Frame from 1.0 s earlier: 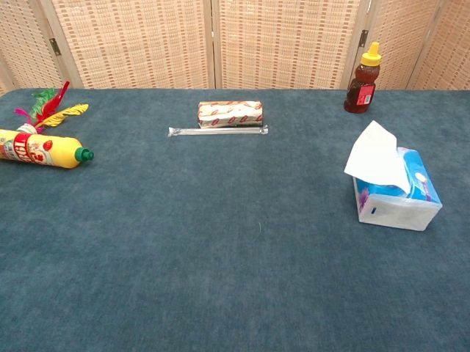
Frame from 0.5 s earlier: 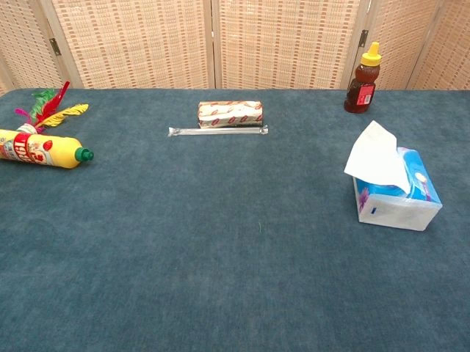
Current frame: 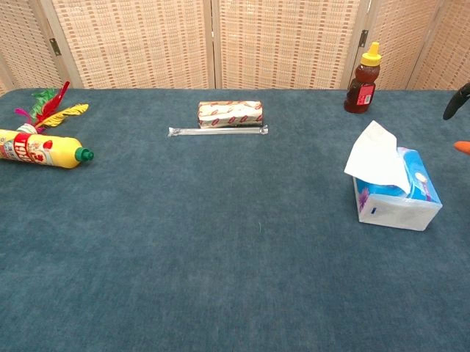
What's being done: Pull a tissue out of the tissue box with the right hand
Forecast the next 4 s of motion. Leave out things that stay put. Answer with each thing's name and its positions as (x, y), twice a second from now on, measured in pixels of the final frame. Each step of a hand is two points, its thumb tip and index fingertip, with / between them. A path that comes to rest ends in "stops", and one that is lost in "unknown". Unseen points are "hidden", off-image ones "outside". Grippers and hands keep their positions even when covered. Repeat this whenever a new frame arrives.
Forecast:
white tissue: (377, 159) (377, 159) (377, 160) (376, 162) (375, 157) (375, 142) (384, 109) (426, 136) (446, 177)
right robot hand: (455, 145)/(445, 118) (421, 142)/(415, 119) (394, 143)/(391, 124) (375, 145)/(372, 132) (370, 142)/(369, 126) (367, 109)/(365, 95) (399, 52)/(403, 35) outside outside

